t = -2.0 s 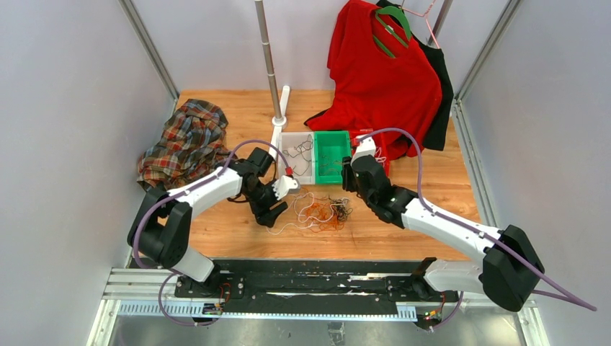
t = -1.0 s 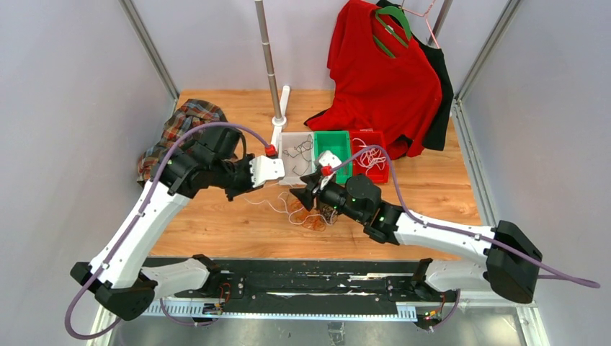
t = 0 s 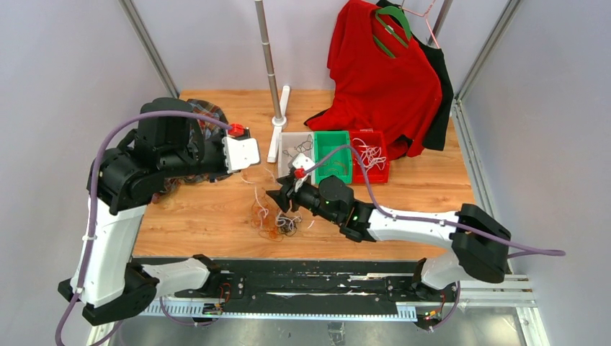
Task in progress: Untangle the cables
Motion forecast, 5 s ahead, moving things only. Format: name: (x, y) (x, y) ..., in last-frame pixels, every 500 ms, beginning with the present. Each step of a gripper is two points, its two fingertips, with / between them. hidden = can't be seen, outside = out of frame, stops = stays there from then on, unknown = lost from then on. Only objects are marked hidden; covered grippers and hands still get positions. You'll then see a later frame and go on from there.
white cable: (270, 204) (262, 175) (251, 144) (250, 141) (256, 148) (267, 156) (265, 160) (262, 158) (268, 154) (282, 146) (359, 101)
robot's left gripper: (252, 157)/(252, 157) (249, 132)/(249, 132) (222, 90)/(222, 90) (222, 84)/(222, 84) (229, 92)/(229, 92) (241, 97)/(241, 97) (245, 102)/(245, 102) (235, 91)/(235, 91) (240, 94)/(240, 94) (247, 107)/(250, 111) (254, 159)/(265, 191)
robot's right gripper: (266, 191)/(275, 181) (265, 198)/(272, 190) (275, 205)/(283, 197) (282, 193)/(293, 182) (268, 193)/(281, 171) (261, 185)/(274, 160) (248, 180)/(258, 159) (264, 198)/(275, 169) (255, 179)/(269, 153) (272, 144)/(273, 143) (362, 103)/(362, 103)

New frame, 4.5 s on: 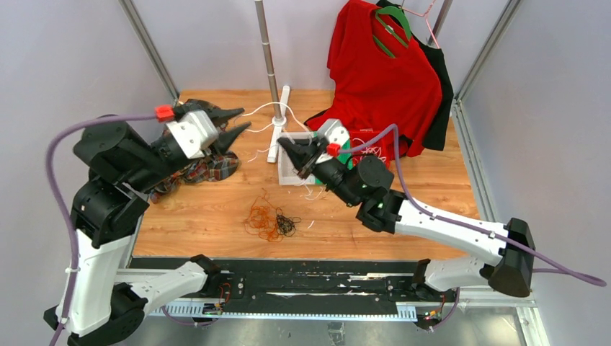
white cable: (284, 145) (367, 96) (374, 97) (371, 98) (373, 141) (367, 156) (366, 155) (368, 159) (368, 154) (368, 147) (368, 148)
robot's left gripper: (247, 109)/(254, 121) (253, 162)/(264, 194) (252, 166)/(263, 197) (251, 165)/(262, 195) (251, 164)/(262, 194) (248, 161)/(260, 191) (247, 161)/(259, 189) stops
robot's right gripper: (279, 138)/(280, 137) (367, 105)/(367, 105) (377, 100)/(378, 100) (371, 105)/(371, 105) (380, 145)/(381, 145) (360, 134)/(360, 134) (364, 154)/(368, 153) (357, 142)/(373, 139) (357, 135)/(364, 134) (357, 105)/(376, 100) (363, 123)/(377, 116)

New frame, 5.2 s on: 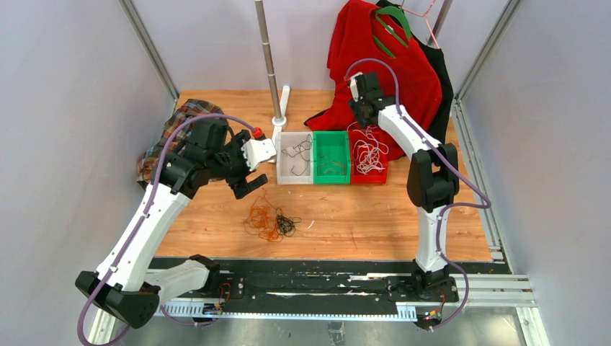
white cable: (368, 148) (369, 148) (370, 151) (370, 161) (369, 162) (369, 159) (369, 162) hidden (368, 155) stops
robot's left gripper: (248, 157)/(260, 185) (247, 157)/(259, 185) (246, 156)/(258, 185) (245, 156)/(257, 186) (245, 157)/(256, 186) (246, 163)/(256, 191) (251, 175)/(260, 200) (252, 195)/(256, 208) (252, 198)/(253, 199) (253, 193)/(258, 208) (258, 201)/(258, 201)
robot's right gripper: (366, 122)/(378, 116) (377, 126)/(378, 125) (378, 136)/(378, 136) (364, 156)/(365, 156) (358, 154)/(367, 151) (356, 138)/(371, 136) (358, 162)/(370, 160) (335, 155)/(354, 150) (285, 217)/(299, 202) (274, 209)/(289, 197) (279, 215)/(293, 205)

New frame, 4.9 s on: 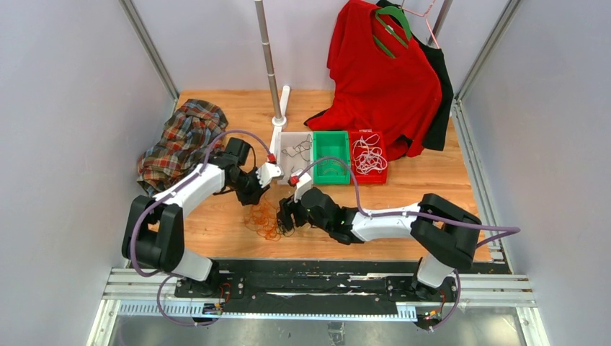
orange cable: (263, 217) (263, 208) (264, 205) (273, 206) (277, 206) (280, 203) (261, 198) (260, 198) (263, 203) (265, 194) (265, 178)
orange cable: (264, 223) (266, 216) (267, 214) (275, 211) (277, 212) (279, 209) (267, 202) (263, 204) (266, 213) (269, 223) (266, 232)
black cable: (285, 225) (283, 222) (278, 222) (279, 220) (282, 222) (283, 221) (263, 206) (266, 205) (274, 213) (272, 218) (267, 216)
robot's left gripper: (258, 201)/(258, 203) (257, 188)/(257, 188) (259, 188)/(259, 188) (255, 190)/(260, 208) (264, 189)/(267, 199) (264, 196)/(264, 196) (266, 174)/(266, 174) (265, 171)/(265, 171) (266, 171)/(266, 171) (261, 152)/(261, 152) (260, 133)/(260, 133)
robot's right gripper: (277, 214)/(292, 204) (272, 207)/(287, 195) (259, 189)/(271, 178) (271, 181)/(271, 181) (273, 194)/(274, 194) (293, 193)/(294, 192) (299, 185)/(316, 174) (272, 187)/(287, 171) (264, 173)/(280, 160) (284, 186)/(300, 177) (299, 197)/(316, 187)

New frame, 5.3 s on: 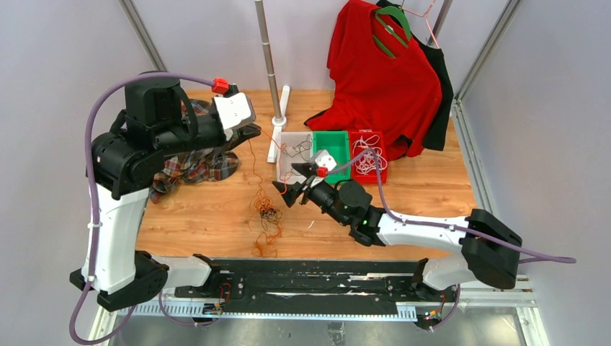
orange cable: (266, 174) (265, 164) (263, 146) (255, 141) (265, 139) (307, 124) (325, 116) (333, 122) (333, 143) (331, 155) (331, 158)
black cable: (270, 216) (273, 213) (278, 200) stops
robot's left gripper: (262, 132)/(262, 132) (261, 123)/(261, 123) (251, 110)/(251, 110) (218, 79)/(218, 79) (256, 101)/(256, 101) (298, 87)/(298, 87) (319, 74)/(319, 74) (330, 78)/(330, 78) (333, 106)/(333, 106) (329, 137)/(329, 137) (336, 147)/(336, 147)
robot's right gripper: (273, 182)/(290, 166) (245, 189)/(255, 170) (264, 179)/(269, 173) (292, 206)/(299, 200) (291, 175)/(306, 162) (321, 144)/(339, 137) (337, 136)/(351, 134) (348, 134)/(362, 133) (355, 153)/(371, 153) (361, 158)/(378, 159) (366, 154)/(383, 156)

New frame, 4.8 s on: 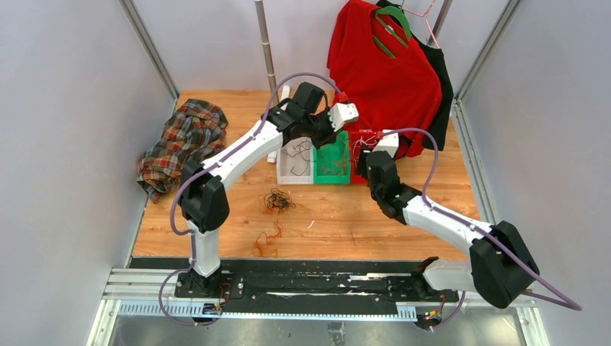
orange cable: (267, 240) (267, 240) (267, 240) (267, 240) (268, 240) (269, 239) (274, 233) (278, 220) (277, 207) (274, 202) (270, 208)
robot's left gripper: (335, 141)/(335, 141) (333, 145)/(333, 145) (327, 144)/(331, 152) (320, 122)/(330, 146) (262, 182)/(269, 207) (263, 223)/(263, 244) (266, 228)/(266, 228) (269, 211)/(269, 211) (267, 190)/(267, 190) (266, 181)/(266, 181) (270, 184)/(270, 184)
robot's right gripper: (363, 157)/(379, 158) (367, 155)/(383, 157) (372, 153)/(388, 156) (370, 152)/(386, 154) (343, 161)/(362, 158) (329, 180)/(346, 175) (338, 192)/(353, 186) (309, 215)/(325, 203) (282, 210)/(297, 193) (293, 197)/(310, 181) (271, 197)/(289, 178)

